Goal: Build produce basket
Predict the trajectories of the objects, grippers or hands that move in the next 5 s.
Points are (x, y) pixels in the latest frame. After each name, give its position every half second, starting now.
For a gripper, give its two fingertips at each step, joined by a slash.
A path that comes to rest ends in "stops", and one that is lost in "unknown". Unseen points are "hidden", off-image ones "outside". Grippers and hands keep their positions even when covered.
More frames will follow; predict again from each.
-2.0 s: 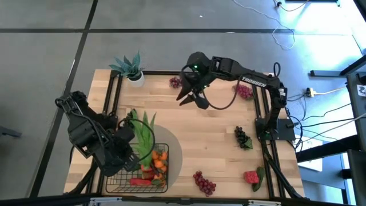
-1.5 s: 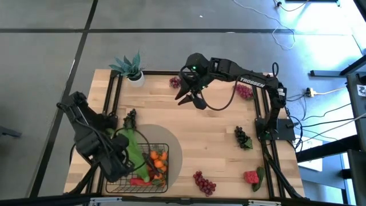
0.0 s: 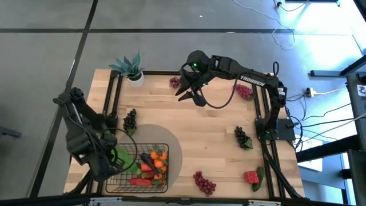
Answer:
robot's left gripper: (107, 162)/(107, 162) (108, 158)/(108, 158) (109, 157)/(111, 158) (108, 157)/(111, 159) (124, 146)/(127, 149) (131, 130)/(133, 132) (137, 116)/(139, 119) (139, 110)/(140, 113) (153, 121)/(153, 125) (157, 126)/(156, 130) (157, 126)/(157, 130)
robot's right gripper: (178, 101)/(176, 97) (178, 101)/(176, 97) (178, 101)/(176, 96) (179, 97)/(177, 92) (196, 92)/(195, 88) (214, 98)/(213, 94) (231, 123)/(229, 119) (248, 151)/(247, 147) (261, 164)/(258, 159) (263, 174)/(260, 169) (262, 176)/(259, 171)

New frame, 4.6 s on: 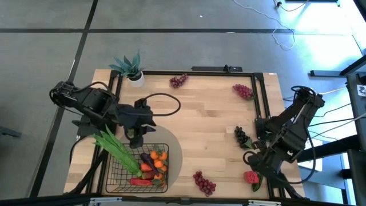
red bell pepper: (251, 177) (251, 177) (251, 177) (251, 177) (251, 177) (251, 177) (251, 177) (251, 177) (250, 176) (250, 176) (231, 167)
robot's right gripper: (263, 174)/(260, 169) (261, 177)/(259, 171) (255, 172)/(254, 167) (253, 179)/(251, 169) (254, 184)/(252, 172) (252, 185)/(251, 173) (253, 186)/(251, 171) (254, 185)/(251, 170) (253, 184)/(251, 169) (251, 181)/(250, 172) (245, 179)/(246, 171)

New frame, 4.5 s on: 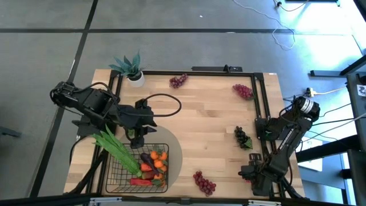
red bell pepper: (250, 176) (231, 167) (212, 159) (187, 151) (166, 157) (160, 167) (160, 170) stops
robot's left gripper: (157, 126)/(157, 130) (157, 126)/(157, 130) (157, 126)/(157, 130) (154, 127)/(154, 131) (149, 129)/(149, 133) (145, 134)/(144, 138) (145, 134)/(144, 138) (145, 134)/(145, 138) (145, 134)/(144, 138) (143, 135)/(143, 139) (139, 139)/(138, 143)
robot's right gripper: (251, 181)/(250, 172) (245, 179)/(246, 171) (217, 168)/(219, 159) (190, 154)/(190, 144) (165, 164)/(164, 155) (164, 174)/(161, 166) (164, 176)/(161, 166) (164, 177)/(161, 165) (164, 170)/(160, 158) (179, 158)/(177, 144) (207, 163)/(212, 154)

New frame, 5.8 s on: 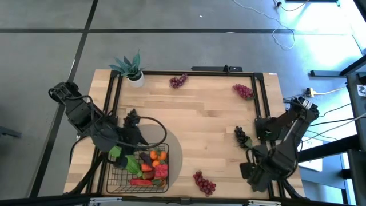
robot's left gripper: (149, 145)/(147, 150) (154, 143)/(153, 148) (157, 138)/(157, 143) (158, 136)/(158, 140) (158, 136)/(158, 140) (158, 136)/(158, 140) (158, 137)/(157, 141) (158, 137)/(157, 141) (158, 137)/(157, 141) (158, 137)/(157, 141) (150, 146)/(149, 151)
robot's right gripper: (254, 172)/(267, 171) (249, 184)/(260, 182) (251, 181)/(261, 178) (254, 184)/(262, 177) (251, 183)/(257, 176) (239, 181)/(244, 173) (239, 179)/(245, 171) (242, 177)/(252, 174) (239, 177)/(249, 173) (236, 174)/(239, 172) (224, 171)/(227, 169)

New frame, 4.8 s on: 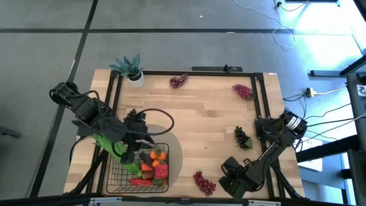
dark green cucumber: hidden hidden (180, 144) (163, 142) (158, 146) (157, 151) (159, 153) (160, 152) (160, 149) (156, 154) (149, 162)
robot's left gripper: (154, 143)/(153, 147) (146, 149)/(146, 153) (143, 156)/(142, 160) stops
robot's right gripper: (230, 174)/(232, 172) (218, 161)/(220, 159) (177, 145)/(179, 141) (158, 143)/(159, 139) (155, 149)/(155, 145) (154, 152)/(154, 149) (155, 153)/(155, 148) (155, 154)/(155, 146) (156, 153)/(157, 145) stops

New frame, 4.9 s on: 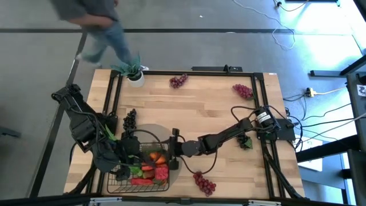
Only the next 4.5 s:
dark green cucumber: (149, 161) (148, 165) (146, 169) stops
robot's left gripper: (143, 158)/(143, 162) (143, 158)/(143, 162) (143, 157)/(143, 162) (147, 154)/(147, 158) (152, 146)/(152, 150) (155, 140)/(156, 143) stops
robot's right gripper: (158, 152)/(158, 144) (158, 152)/(159, 144) (162, 147)/(163, 139) (188, 148)/(190, 141) (226, 140)/(231, 137) (244, 140)/(249, 137) (242, 138)/(247, 134) (237, 136)/(240, 133) (235, 133)/(235, 133) (229, 132)/(229, 132)

